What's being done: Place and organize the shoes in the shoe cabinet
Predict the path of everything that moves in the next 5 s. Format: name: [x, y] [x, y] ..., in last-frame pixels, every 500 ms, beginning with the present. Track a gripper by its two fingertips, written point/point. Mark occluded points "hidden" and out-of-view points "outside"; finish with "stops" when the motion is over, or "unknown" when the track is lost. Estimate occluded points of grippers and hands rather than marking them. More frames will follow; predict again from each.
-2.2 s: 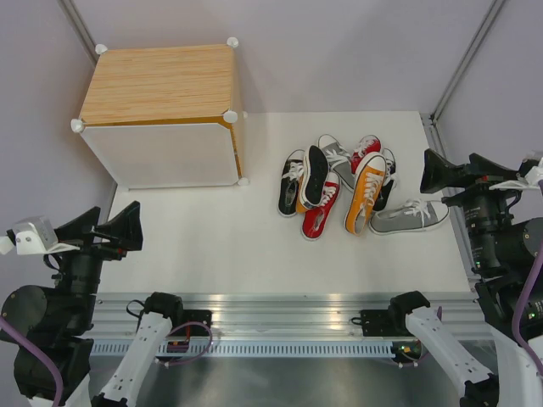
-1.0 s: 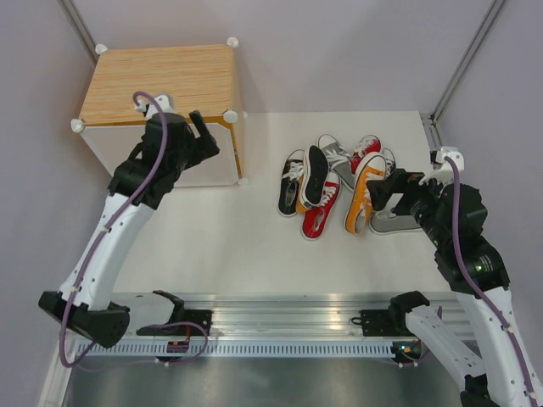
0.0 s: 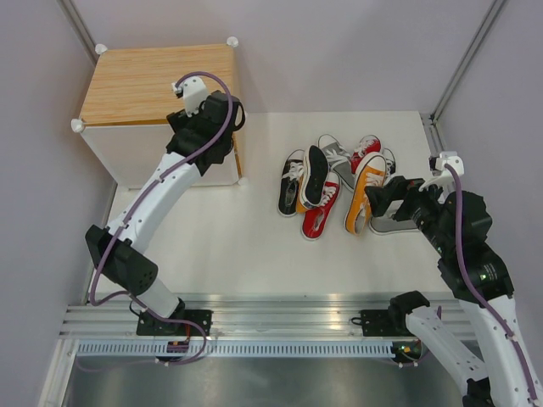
white cabinet door: [167, 158] [166, 163] [162, 173] [159, 179] [158, 179] [154, 185] [143, 200] [129, 211] [120, 216] stops
robot's left gripper: [187, 133]/[215, 118] [187, 139]/[213, 126] [161, 163]/[188, 148] [129, 188]/[159, 171] [156, 161]/[190, 147] [151, 173]/[183, 163] [117, 196]/[151, 185] [86, 221]/[122, 206] [76, 202]/[114, 182] [136, 206]/[170, 194] [109, 222]/[145, 206]
robot's right gripper: [367, 186]/[398, 183] [366, 187]/[397, 184] [365, 187]/[396, 184] [363, 188]/[393, 184] [363, 190]/[393, 186] [366, 194]/[397, 190] [366, 190]/[396, 185] [357, 187]/[386, 181] [349, 187]/[376, 180] [353, 188]/[381, 181] [348, 188]/[376, 181]

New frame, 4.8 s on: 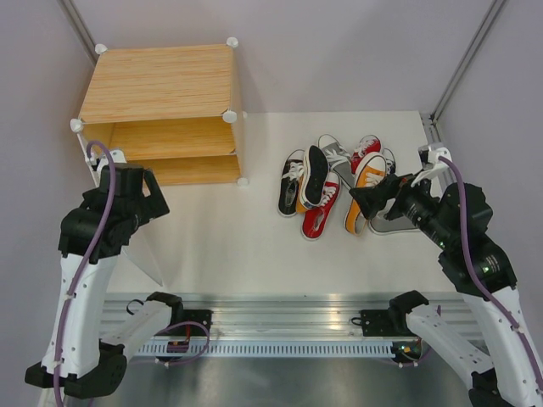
white cabinet door: [120, 217] [111, 221] [94, 224] [86, 225] [81, 225] stops
robot's left gripper: [121, 218]/[156, 204] [94, 225]/[127, 206] [68, 235]/[97, 212] [63, 229]/[90, 205] [112, 206]/[142, 186] [162, 213]/[191, 203] [177, 227]/[205, 221] [174, 228]/[203, 221] [175, 230]/[203, 223] [176, 232]/[204, 225] [183, 230]/[210, 223]
robot's right gripper: [352, 188]/[379, 181] [339, 191]/[366, 182] [334, 196]/[361, 184] [338, 196]/[366, 186] [340, 192]/[372, 190] [311, 196]/[336, 198] [302, 175]/[320, 178] [304, 164]/[324, 168] [306, 151]/[325, 155] [308, 157]/[323, 160] [314, 155]/[326, 157]

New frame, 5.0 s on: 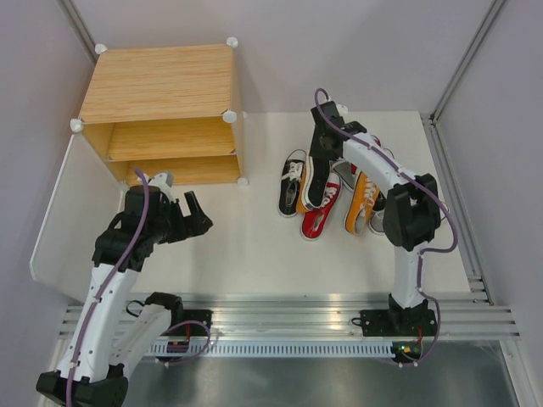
orange sneaker: [312, 179] [312, 179] [312, 179] [312, 179] [313, 180] [324, 178] [327, 176] [318, 175] [288, 181] [250, 221] [241, 243]
black sneaker: [291, 182] [291, 182] [291, 182] [291, 182] [291, 182] [292, 182] [293, 182] [291, 182] [285, 181] [265, 182] [261, 182]
robot's left gripper: [184, 229]/[211, 222] [194, 222]/[220, 216] [195, 226]/[220, 220] [195, 228]/[220, 221] [196, 228]/[221, 222] [196, 228]/[221, 222] [198, 229]/[223, 223] [205, 227]/[228, 220] [220, 225]/[242, 217] [227, 221]/[250, 213] [209, 225]/[233, 214]
robot's right gripper: [316, 155]/[325, 156] [311, 159]/[320, 161] [302, 188]/[319, 189] [296, 197]/[317, 197] [306, 199]/[322, 199] [329, 197]/[341, 201] [328, 197]/[337, 201] [320, 188]/[326, 193] [289, 197]/[295, 201] [266, 213]/[271, 215] [246, 226]/[251, 228]

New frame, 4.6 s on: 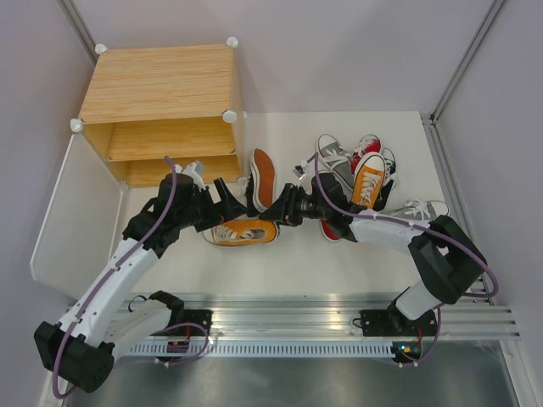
orange sneaker: [241, 231] [241, 247] [241, 261] [237, 264] [222, 263] [216, 260] [216, 260] [220, 263] [218, 256] [214, 246] [210, 239]
robot's left gripper: [222, 218]/[245, 210] [208, 235]/[231, 223] [208, 257]/[230, 241] [216, 259]/[236, 241] [233, 202]/[257, 192] [215, 218]/[242, 217] [206, 254]/[232, 249] [212, 254]/[238, 252] [232, 256]/[232, 256] [205, 227]/[205, 227] [202, 233]/[210, 208]
robot's right gripper: [260, 217]/[265, 219] [249, 228]/[254, 230] [265, 253]/[281, 252] [273, 233]/[294, 228] [288, 224]/[311, 218] [293, 223]/[316, 218] [294, 225]/[317, 220] [295, 229]/[318, 224] [295, 229]/[318, 224] [297, 225]/[320, 219] [299, 223]/[322, 218]

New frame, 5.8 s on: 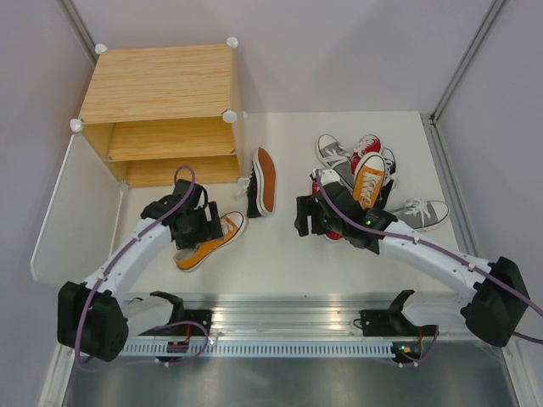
orange sneaker: [210, 241] [209, 240] [201, 228] [202, 227] [202, 228] [191, 229] [179, 189] [168, 158] [155, 143] [150, 133] [149, 133]
robot's left gripper: [196, 245]/[222, 238] [214, 248]/[214, 248] [205, 232]/[212, 229] [210, 246]/[225, 242] [213, 252]/[216, 251] [210, 237]/[210, 237] [199, 196]/[199, 196] [181, 163]/[181, 163] [165, 151]/[165, 151] [157, 141]/[157, 142] [134, 133]/[158, 138]
robot's right gripper: [296, 224]/[319, 218] [295, 223]/[317, 217] [295, 223]/[317, 218] [295, 223]/[318, 217] [294, 224]/[317, 218] [295, 223]/[318, 217] [296, 216]/[319, 210] [295, 214]/[319, 206] stops

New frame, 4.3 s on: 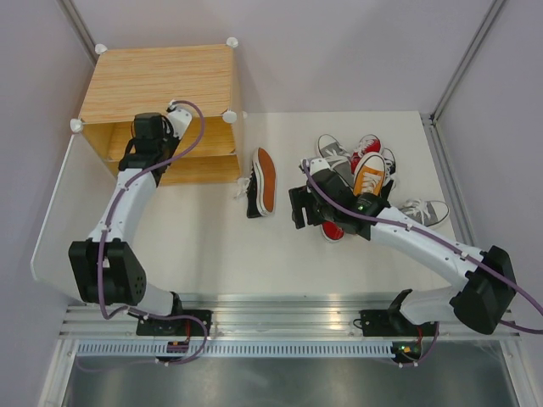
orange sneaker: [149, 134] [150, 132] [147, 134] [144, 134] [143, 132] [137, 129] [133, 125] stops
robot's left gripper: [161, 147]/[161, 147] [139, 132]/[157, 138] [128, 147]/[152, 141] [137, 163]/[154, 153] [140, 157]/[150, 150] [130, 148]/[130, 148] [116, 144]/[116, 144] [113, 146]/[113, 146] [114, 142]/[114, 142] [119, 135]/[120, 135] [118, 132]/[120, 130]
robot's right gripper: [294, 216]/[317, 209] [293, 215]/[316, 207] [293, 217]/[316, 209] [297, 218]/[320, 210] [302, 216]/[326, 208] [307, 212]/[335, 203] [311, 211]/[340, 202] [315, 210]/[344, 202] [316, 211]/[346, 203] [317, 212]/[346, 203] [319, 216]/[349, 207]

